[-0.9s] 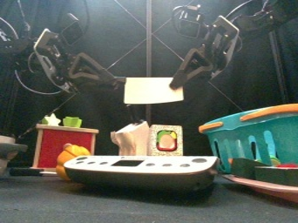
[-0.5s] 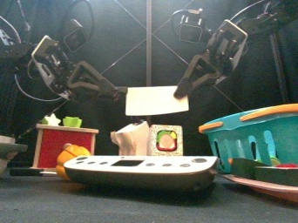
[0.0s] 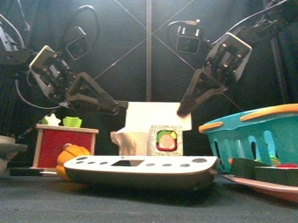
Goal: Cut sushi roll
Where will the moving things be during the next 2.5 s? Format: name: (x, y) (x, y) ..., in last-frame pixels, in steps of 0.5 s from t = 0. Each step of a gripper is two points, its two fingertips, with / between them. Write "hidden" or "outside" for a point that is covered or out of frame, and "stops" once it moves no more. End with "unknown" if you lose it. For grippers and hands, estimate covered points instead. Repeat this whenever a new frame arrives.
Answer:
toy cleaver with white blade: (154, 116) (154, 118) (154, 127) (153, 137) (155, 137) (157, 135)
left gripper: (120, 109)/(117, 111) (119, 111)/(116, 113) (119, 119)/(116, 121) (118, 127)/(115, 130) (121, 127)/(118, 129) (124, 125)/(121, 127)
right gripper: (180, 115)/(183, 113) (180, 117)/(184, 115) (181, 128)/(185, 126) (183, 139)/(186, 137) (183, 139)/(187, 136) (184, 136)/(188, 134)

